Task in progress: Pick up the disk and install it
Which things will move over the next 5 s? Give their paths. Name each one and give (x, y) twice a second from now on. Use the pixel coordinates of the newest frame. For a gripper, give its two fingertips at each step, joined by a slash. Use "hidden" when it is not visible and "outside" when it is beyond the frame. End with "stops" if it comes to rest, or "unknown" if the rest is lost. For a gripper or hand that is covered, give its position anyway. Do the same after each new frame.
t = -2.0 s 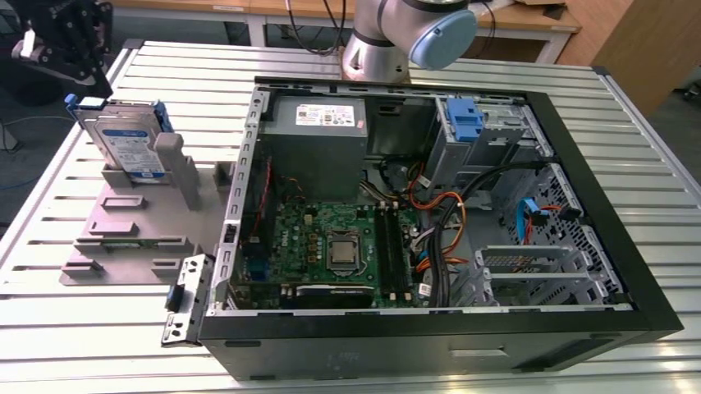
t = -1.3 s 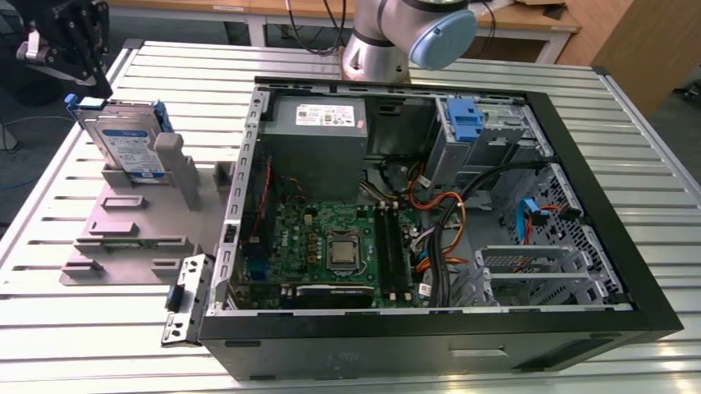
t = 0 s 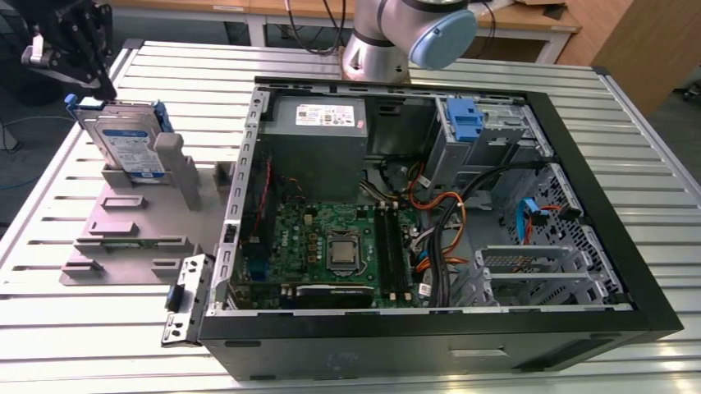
black robot gripper: (106, 98)/(109, 95) (109, 101)/(112, 98) (111, 103)/(114, 99) (113, 104)/(115, 101) (113, 104)/(116, 101) (114, 104)/(116, 101) (114, 104)/(116, 101) (113, 105)/(117, 100) (110, 108)/(120, 98) (107, 111)/(122, 94) (104, 114)/(125, 90)

